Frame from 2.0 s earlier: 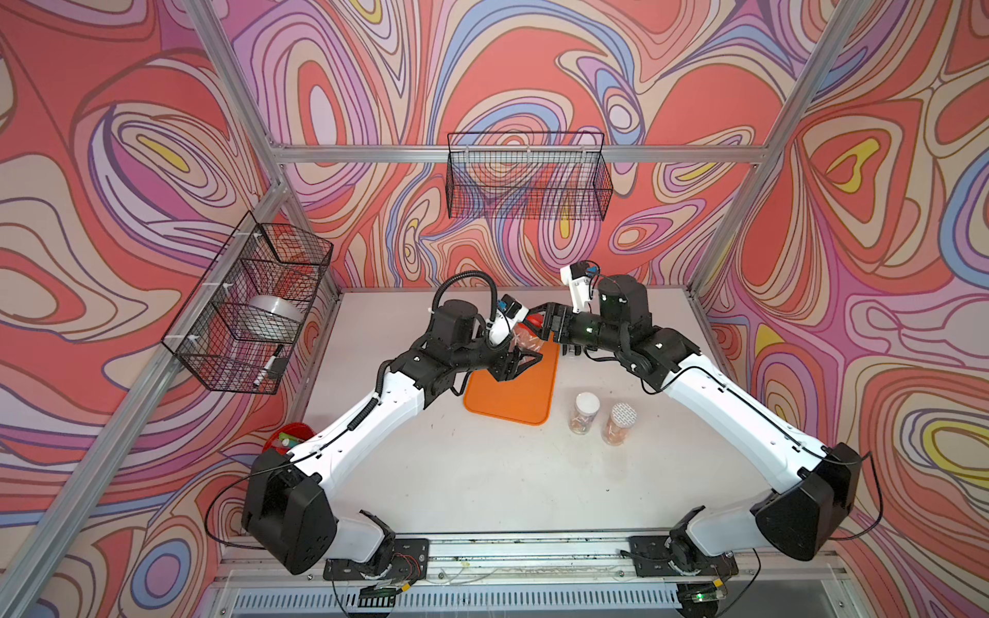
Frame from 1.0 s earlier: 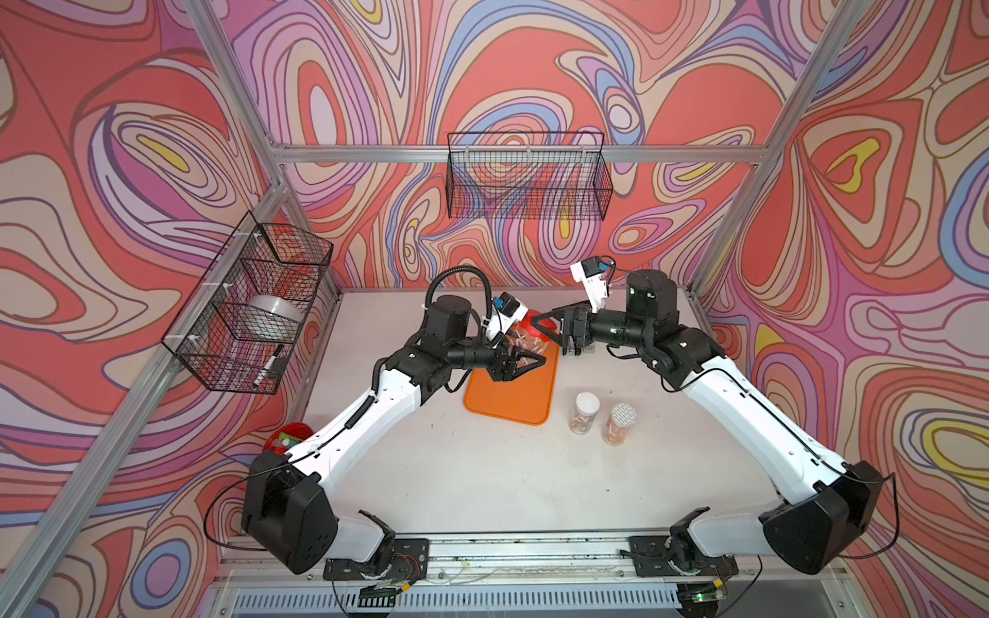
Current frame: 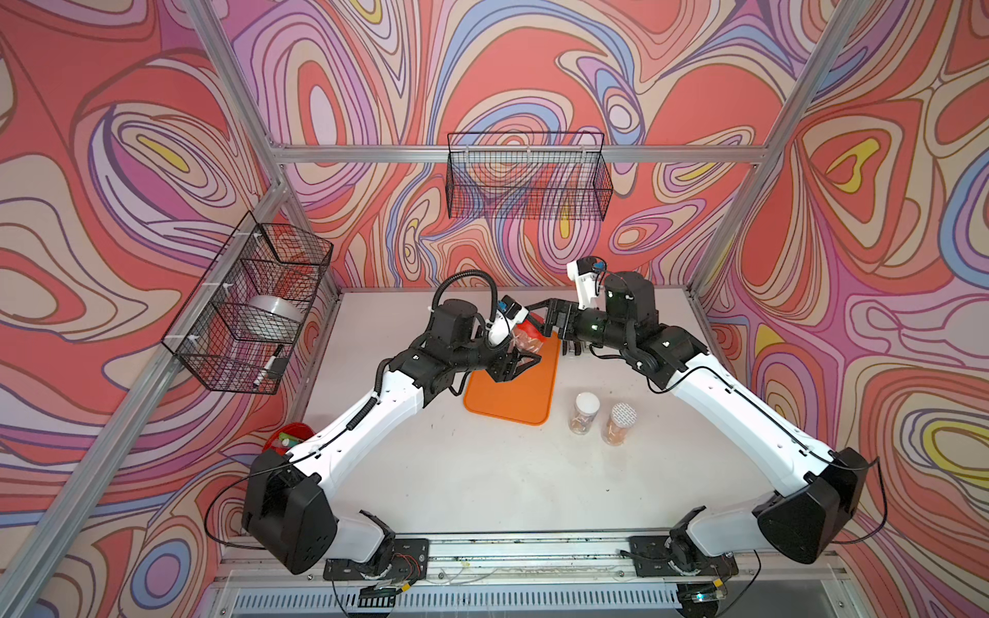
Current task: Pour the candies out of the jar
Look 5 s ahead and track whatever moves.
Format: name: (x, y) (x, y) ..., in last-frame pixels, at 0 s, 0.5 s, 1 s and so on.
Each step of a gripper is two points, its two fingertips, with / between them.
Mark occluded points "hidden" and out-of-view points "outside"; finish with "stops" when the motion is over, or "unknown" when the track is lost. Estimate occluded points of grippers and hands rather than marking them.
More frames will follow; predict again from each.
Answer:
robot's right gripper: (523, 311)/(549, 314) (522, 317)/(541, 321) (531, 331)/(543, 324) (536, 327)/(552, 319) (538, 310)/(563, 312) (522, 320)/(544, 324) (528, 334)/(538, 325) (528, 332)/(546, 321) (524, 318)/(548, 317) stops

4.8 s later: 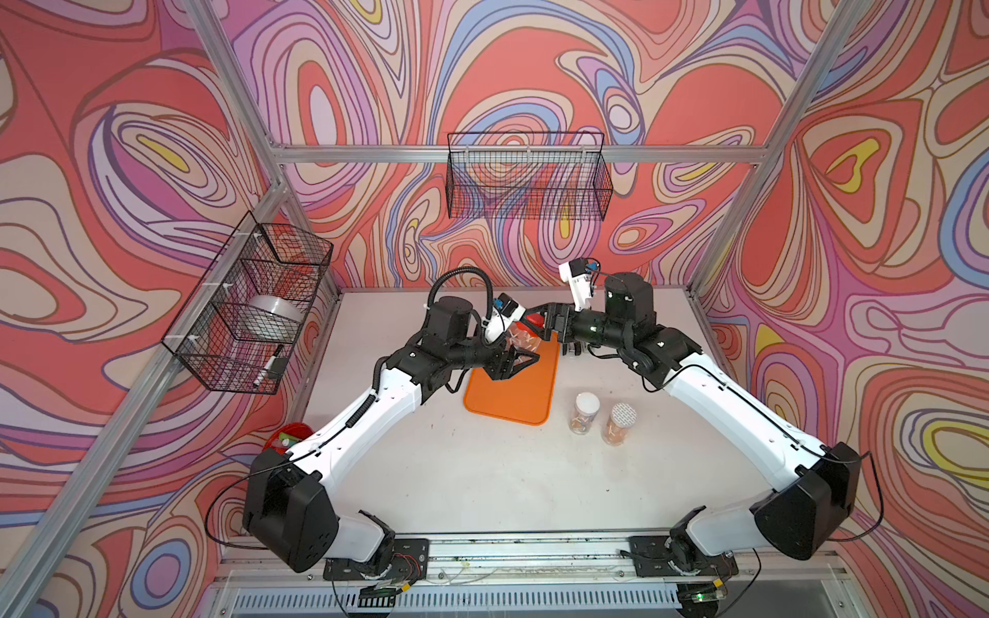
red lid: (532, 323) (532, 323) (543, 315) (602, 335) (625, 372) (627, 380) stops
robot's left gripper: (521, 341)/(535, 356) (521, 342)/(536, 357) (520, 353)/(534, 367) (511, 351)/(527, 364) (507, 348)/(524, 361) (507, 349)/(523, 361) (504, 348)/(520, 360) (511, 332)/(522, 347) (504, 328)/(510, 347) (499, 331)/(498, 350) (493, 333)/(486, 350)
robot's right gripper: (519, 315)/(539, 315) (521, 315)/(537, 315) (531, 308)/(549, 310) (595, 324)/(620, 329) (630, 362)/(653, 372) (619, 364)/(646, 380) (616, 347)/(645, 368) (621, 336)/(650, 357) stops

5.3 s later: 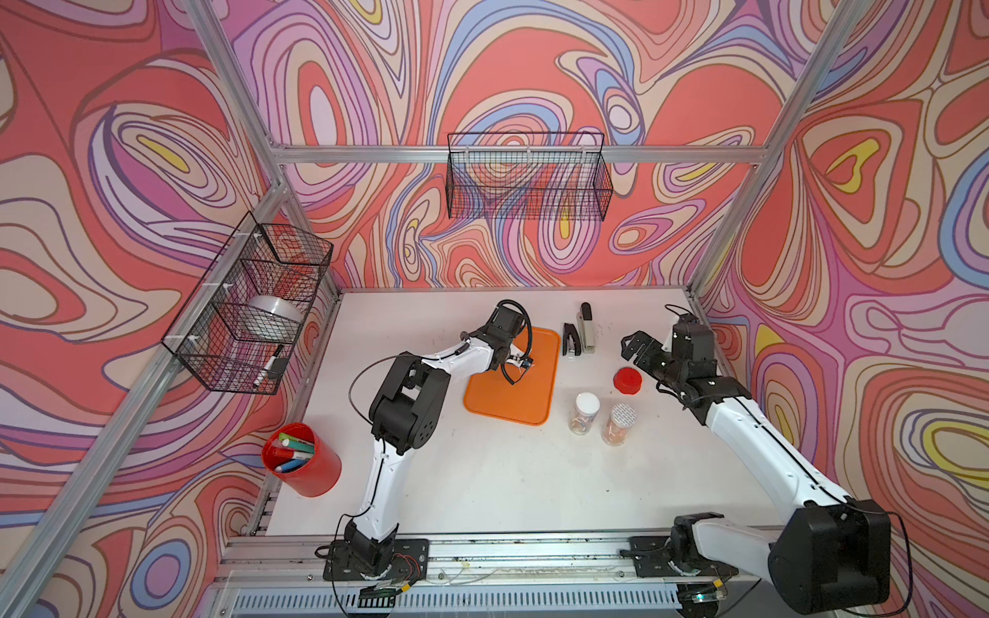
clear wide jar: (516, 354) (512, 357) (508, 354) (505, 343) (498, 317) (490, 292) (516, 324) (524, 338) (527, 339) (541, 340) (587, 346)
robot's left gripper: (495, 330)/(485, 346) (490, 327)/(478, 342) (491, 327)/(478, 342) (487, 320)/(479, 339) (471, 304)/(480, 323) (493, 300)/(506, 310) (514, 335)/(528, 345) (522, 340)/(536, 351) (523, 342)/(538, 355) (516, 345)/(541, 370) (477, 343)/(510, 355)
robot's right gripper: (624, 340)/(654, 360) (622, 338)/(651, 358) (622, 337)/(651, 357) (616, 334)/(643, 353) (604, 330)/(628, 346) (568, 314)/(586, 319) (531, 318)/(552, 318) (516, 331)/(535, 331) (518, 332)/(533, 333) (533, 323)/(552, 324) (596, 330)/(621, 334)

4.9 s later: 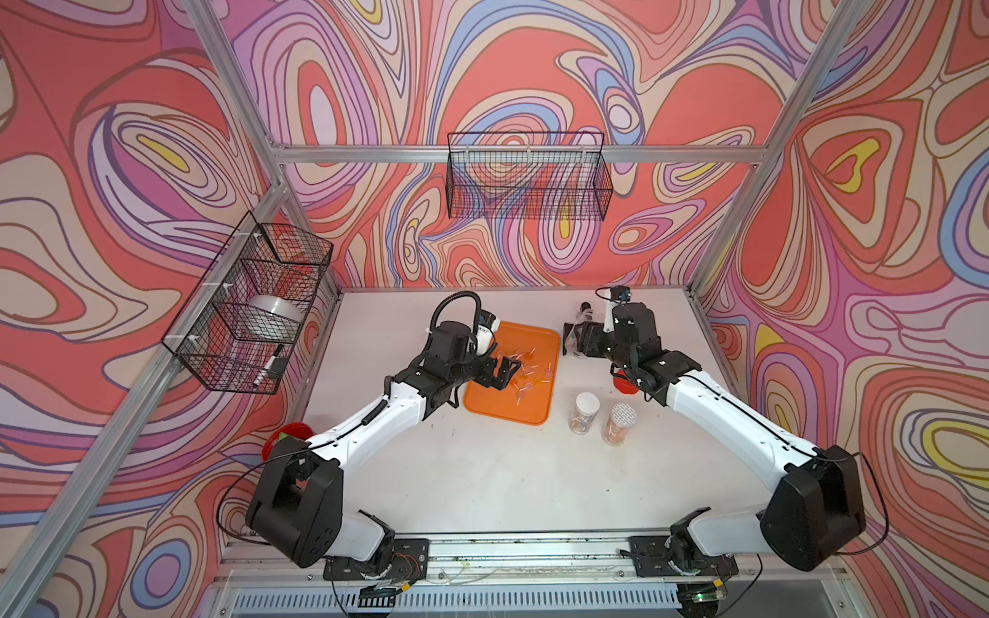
clear wide jar: (579, 341) (620, 364) (660, 386) (668, 391) stops
robot's left gripper: (484, 347)/(517, 363) (475, 338)/(506, 346) (474, 338)/(506, 345) (474, 339)/(507, 346) (473, 339)/(507, 346) (469, 339)/(504, 344) (459, 346)/(493, 346) stops
robot's right gripper: (576, 327)/(600, 330) (661, 358)/(685, 371) (668, 377)/(690, 394) (668, 379)/(692, 399) (661, 375)/(694, 400) (648, 327)/(686, 347) (566, 357)/(599, 355) (563, 390)/(597, 384) (568, 409)/(599, 404) (567, 409)/(593, 406) (561, 397)/(583, 393)

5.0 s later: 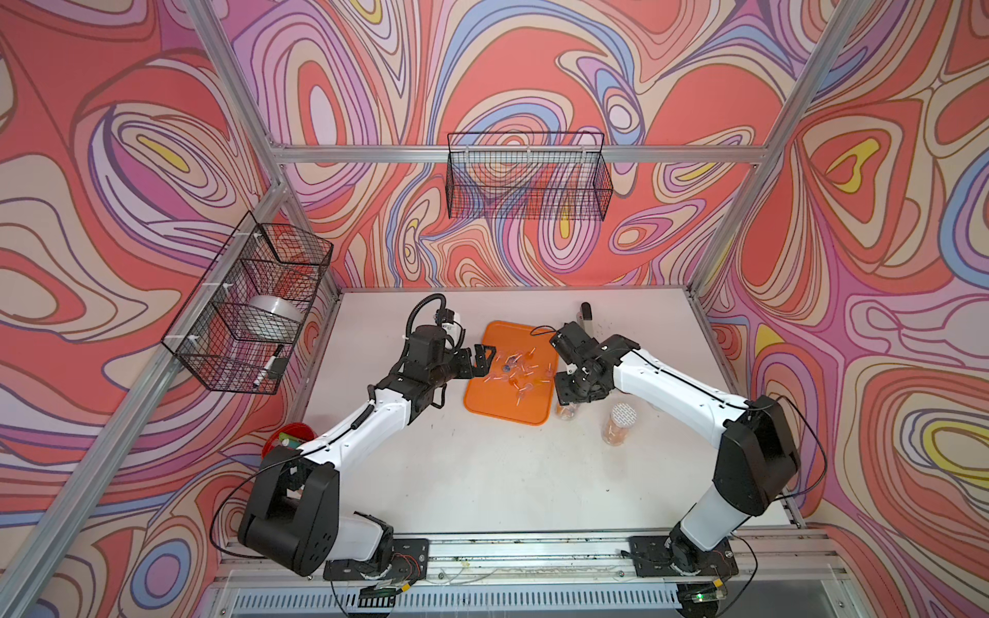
clear candy jar with white lid: (569, 400) (536, 365) (516, 352) (510, 354) (510, 354) (510, 354) (510, 353) (510, 348) (520, 344) stops
robot's left gripper: (458, 351)/(492, 350) (469, 340)/(497, 349) (484, 336)/(504, 358) (497, 347)/(513, 367) (500, 355)/(514, 372) (503, 358)/(513, 371) (502, 361)/(512, 373) (500, 357)/(511, 368) (504, 357)/(517, 367) stops
robot's right gripper: (561, 397)/(583, 393) (534, 337)/(551, 332) (516, 346)/(525, 340) (512, 345)/(520, 340) (513, 344)/(519, 339) (512, 343)/(518, 338) (511, 344)/(517, 340) (506, 332)/(520, 328) (521, 308)/(541, 312) (523, 310)/(544, 320) (517, 311)/(537, 323)

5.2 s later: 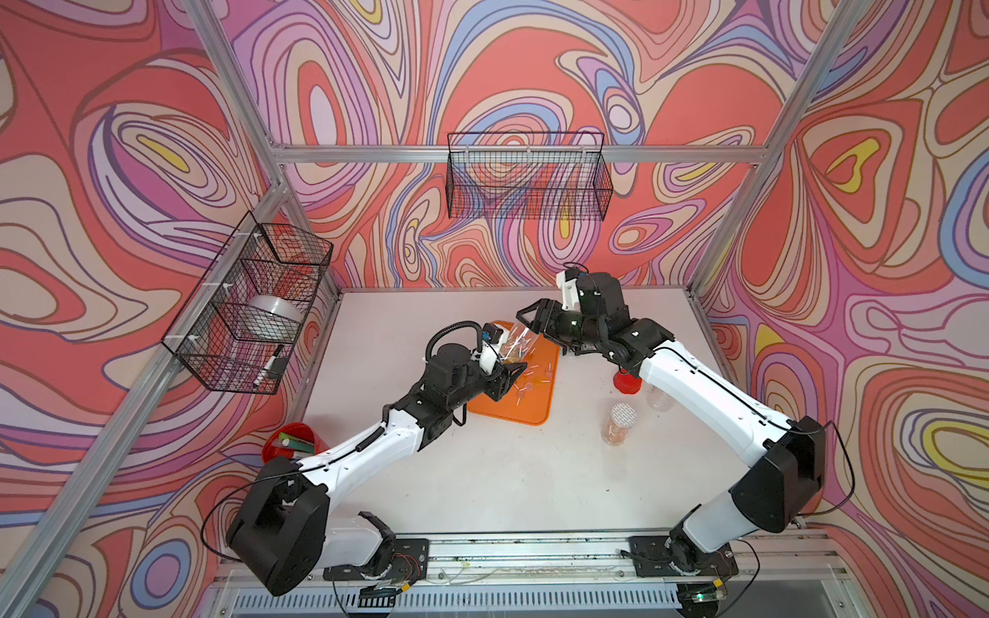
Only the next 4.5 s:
robot's right gripper: (518, 314)/(535, 324) (515, 321)/(529, 324) (519, 323)/(526, 320) (523, 287)/(548, 293) (513, 308)/(538, 316) (515, 309)/(532, 314) (513, 307)/(530, 312) (514, 317)/(523, 312) (511, 310)/(530, 305) (521, 294)/(549, 302)

